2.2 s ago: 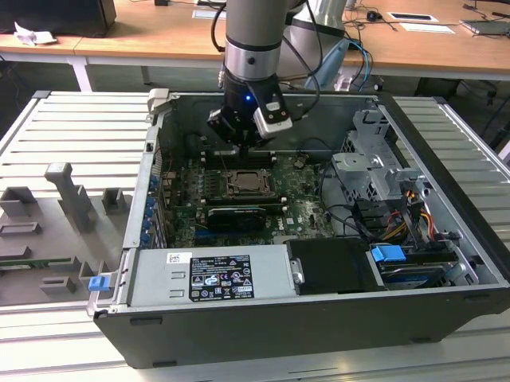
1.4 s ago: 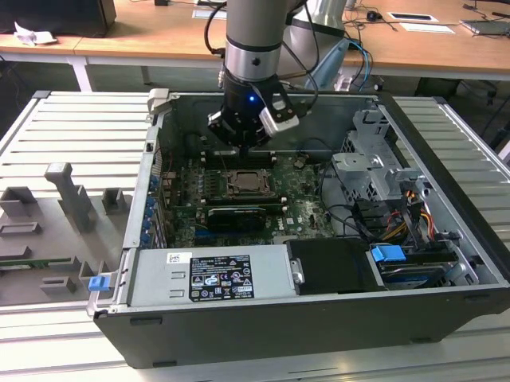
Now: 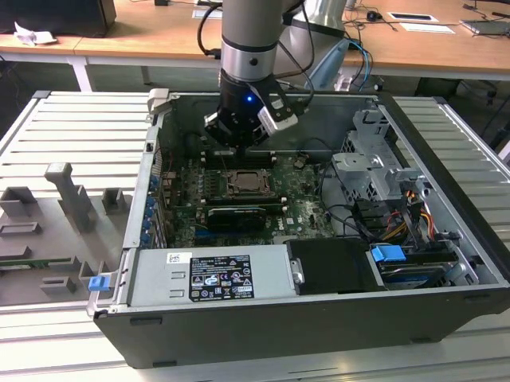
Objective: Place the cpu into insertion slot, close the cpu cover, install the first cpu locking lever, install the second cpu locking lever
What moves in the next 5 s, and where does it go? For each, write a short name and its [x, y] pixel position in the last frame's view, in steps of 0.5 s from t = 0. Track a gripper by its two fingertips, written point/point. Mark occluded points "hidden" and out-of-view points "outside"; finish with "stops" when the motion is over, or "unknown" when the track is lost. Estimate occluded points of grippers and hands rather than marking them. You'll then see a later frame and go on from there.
gripper: [239, 163]/[239, 163] [239, 161]/[239, 161] [239, 161]/[238, 161] [234, 161]/[234, 161] [225, 161]/[224, 161] [215, 161]/[215, 161] [214, 161]/[214, 161] [213, 161]/[212, 161] [209, 161]/[209, 161] [208, 158]/[208, 158] [208, 155]/[208, 155]

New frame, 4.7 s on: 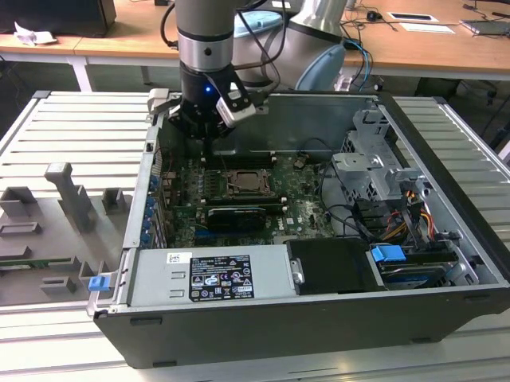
metal CPU locking lever: [224, 162] [224, 162] [225, 162] [225, 162] [227, 161] [237, 162] [244, 163] stops
gripper: [208, 156]/[208, 156] [209, 155]/[209, 155] [214, 155]/[213, 155] [218, 155]/[217, 155] [224, 154]/[224, 154] [233, 155]/[232, 155] [236, 155]/[236, 155] stops

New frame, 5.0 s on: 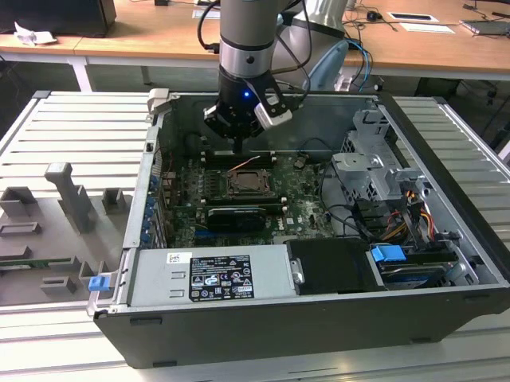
gripper: [237, 154]/[237, 154] [238, 155]/[238, 155] [244, 156]/[244, 156] [245, 159]/[244, 159] [245, 159]/[244, 159] [245, 159]/[245, 159] [246, 160]/[245, 160] [246, 161]/[245, 161] [246, 161]/[245, 161] [247, 162]/[246, 162] [250, 163]/[250, 163]

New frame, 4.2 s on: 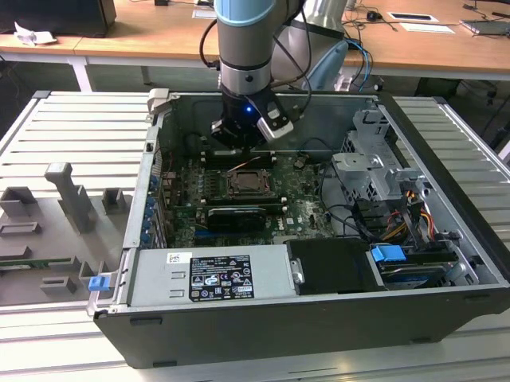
gripper: [246, 162]/[245, 162] [248, 162]/[248, 162] [251, 163]/[251, 163] [253, 164]/[252, 164] [254, 165]/[253, 165] [254, 166]/[254, 166] stops

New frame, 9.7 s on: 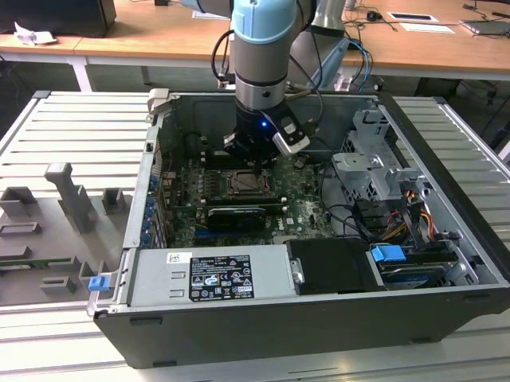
gripper: [257, 174]/[257, 174] [257, 172]/[257, 172] [258, 173]/[258, 173] [258, 176]/[258, 176] [259, 174]/[258, 174] [259, 177]/[259, 177] [259, 173]/[259, 173] [259, 177]/[259, 177] [259, 179]/[258, 179] [259, 184]/[259, 184] [257, 189]/[257, 189]

